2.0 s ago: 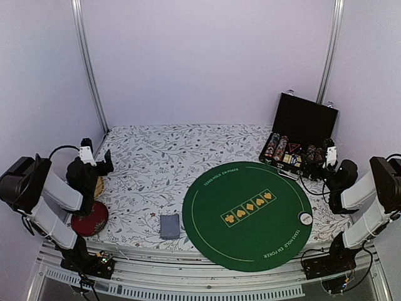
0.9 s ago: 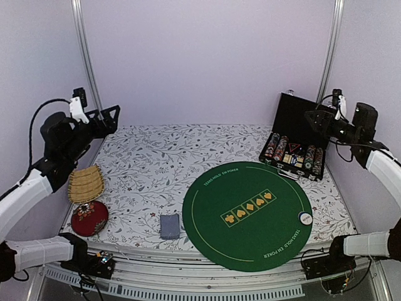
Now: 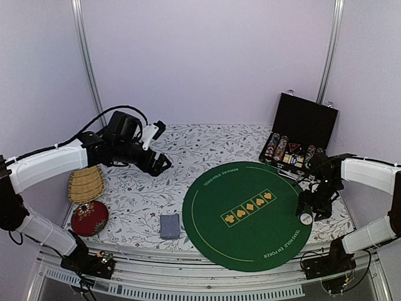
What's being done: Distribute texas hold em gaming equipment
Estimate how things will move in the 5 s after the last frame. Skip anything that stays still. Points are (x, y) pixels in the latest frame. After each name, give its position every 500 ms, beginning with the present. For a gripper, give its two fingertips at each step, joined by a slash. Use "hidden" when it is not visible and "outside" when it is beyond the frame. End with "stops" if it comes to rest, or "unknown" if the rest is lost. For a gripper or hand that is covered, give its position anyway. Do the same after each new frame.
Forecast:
white dealer button: (306, 218) (305, 218) (305, 218) (271, 217) (254, 218) (251, 221) (253, 228) (258, 240) (262, 248) (266, 255) (266, 255)
robot's left gripper: (152, 153)/(171, 166) (149, 148)/(167, 162) (149, 148)/(167, 162) (148, 148)/(167, 162) (148, 148)/(167, 162) (148, 148)/(167, 163) (148, 148)/(166, 163) (147, 146)/(166, 161) stops
robot's right gripper: (296, 214)/(314, 219) (297, 216)/(311, 221) (300, 217)/(310, 220) (293, 210)/(304, 213) (272, 241)/(278, 242) (241, 212)/(260, 210) (246, 217)/(256, 214) (252, 238)/(259, 236) (257, 250)/(271, 246) (287, 211)/(307, 216) (295, 216)/(309, 219)

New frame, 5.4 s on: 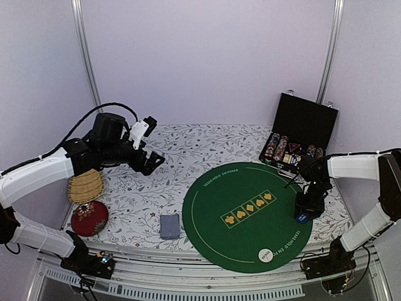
white dealer button: (266, 255) (266, 255) (266, 255) (266, 255) (266, 255) (265, 256) (263, 256) (259, 256) stops
blue small blind button: (302, 218) (300, 220) (299, 223) (295, 223) (291, 224) (285, 227) (258, 233) (215, 225) (188, 202) (134, 205) (112, 206)
robot's left gripper: (146, 145)/(164, 161) (145, 145)/(164, 161) (145, 146)/(164, 161) (145, 146)/(164, 161) (144, 145)/(163, 160) (144, 145)/(163, 161) (144, 145)/(163, 161) (143, 144)/(162, 159) (142, 143)/(161, 159) (142, 143)/(161, 159) (124, 159)/(143, 164)
robot's right gripper: (296, 217)/(308, 220) (293, 221)/(307, 224) (293, 222)/(304, 224) (289, 219)/(301, 221) (283, 223)/(301, 224) (284, 225)/(296, 224) (252, 239)/(265, 235) (206, 232)/(217, 227) (186, 199)/(197, 197) (185, 192)/(208, 186) (223, 172)/(247, 168)

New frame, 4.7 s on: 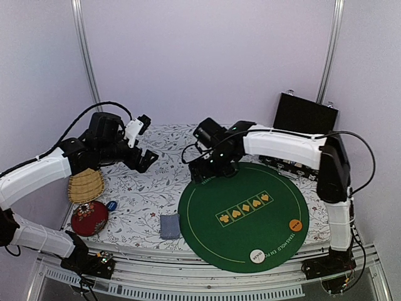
blue small blind button: (112, 206) (112, 206) (112, 206) (117, 204) (130, 205) (142, 206) (142, 206) (142, 206) (171, 190) (194, 194) (195, 193)
robot's left gripper: (137, 143)/(157, 157) (114, 187)/(135, 188) (105, 199)/(119, 197) (108, 203)/(120, 200) (137, 202)/(153, 201) (130, 206)/(150, 207) (137, 204)/(149, 205) (137, 204)/(149, 205) (160, 185)/(172, 187) (191, 188)/(204, 193) (178, 159)/(199, 166)
robot's right gripper: (194, 180)/(218, 174) (236, 177)/(260, 173) (244, 182)/(266, 175) (243, 182)/(265, 175) (243, 183)/(264, 175) (242, 184)/(263, 176) (242, 185)/(263, 177) (243, 184)/(264, 176) (245, 183)/(267, 176) (280, 195)/(304, 197) (287, 220)/(304, 225)

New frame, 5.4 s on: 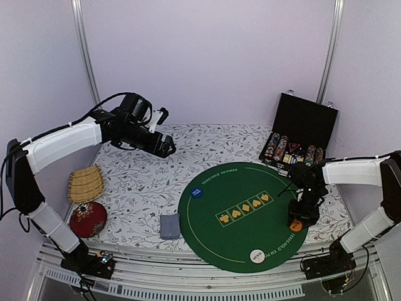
orange big blind button: (296, 225) (283, 209) (269, 190) (254, 171) (249, 168) (246, 168) (243, 168) stops
robot's left gripper: (154, 144)/(174, 151) (149, 143)/(170, 150) (142, 142)/(162, 148) (138, 142)/(159, 148) (137, 142)/(157, 147) stops
robot's right gripper: (288, 225)/(302, 228) (288, 220)/(299, 222) (263, 178)/(273, 179) (249, 169)/(259, 169) (241, 168)/(251, 167) (232, 161)/(253, 159) (259, 120)/(276, 111) (276, 136)/(288, 126) (276, 152)/(285, 145) (276, 157)/(282, 152) (276, 157)/(280, 152)

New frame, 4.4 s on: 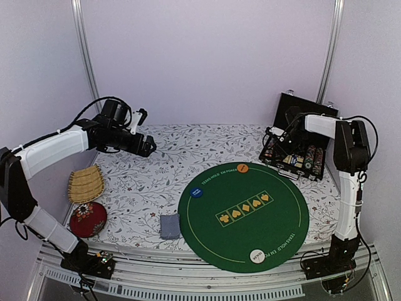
red and white poker chips: hidden hidden hidden hidden hidden hidden hidden hidden hidden (276, 134) (231, 183)
robot's left gripper: (135, 142)/(155, 148) (135, 143)/(155, 148) (135, 143)/(155, 149) (136, 144)/(156, 150) (137, 145)/(157, 150) (137, 145)/(157, 150) (137, 145)/(157, 150) (137, 145)/(157, 150) (137, 145)/(157, 150) (139, 141)/(158, 147) (178, 156)/(189, 180)
robot's right gripper: (274, 158)/(281, 151) (275, 157)/(280, 152) (272, 157)/(276, 153) (269, 159)/(275, 152) (274, 155)/(280, 148) (274, 158)/(278, 154) (276, 157)/(280, 153) (274, 159)/(278, 156) (275, 158)/(279, 154) (277, 129)/(283, 127) (226, 179)/(231, 180)

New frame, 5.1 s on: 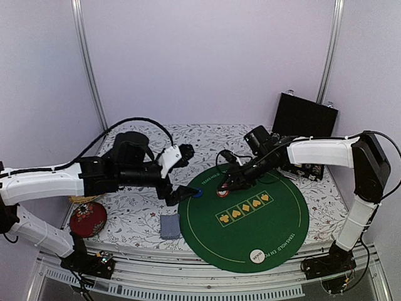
red and white poker chips: (222, 192) (216, 196) (216, 195) (213, 198) (203, 207) (201, 208) (194, 210) (190, 211) (191, 212) hidden hidden
robot's left gripper: (187, 164)/(198, 191) (206, 189)/(216, 211) (214, 190)/(219, 200) (211, 192)/(217, 201) (194, 198)/(200, 206) (178, 195)/(185, 201) (173, 190)/(180, 196) (179, 194)/(186, 201) (187, 204)/(193, 211) (186, 207)/(192, 214) (187, 205)/(195, 216)
robot's right gripper: (219, 189)/(224, 190) (211, 192)/(215, 196) (210, 192)/(214, 195) (209, 193)/(214, 198) (209, 196)/(218, 202) (211, 199)/(220, 201) (197, 208)/(201, 209) (207, 191)/(213, 193) (232, 179)/(239, 181) stops

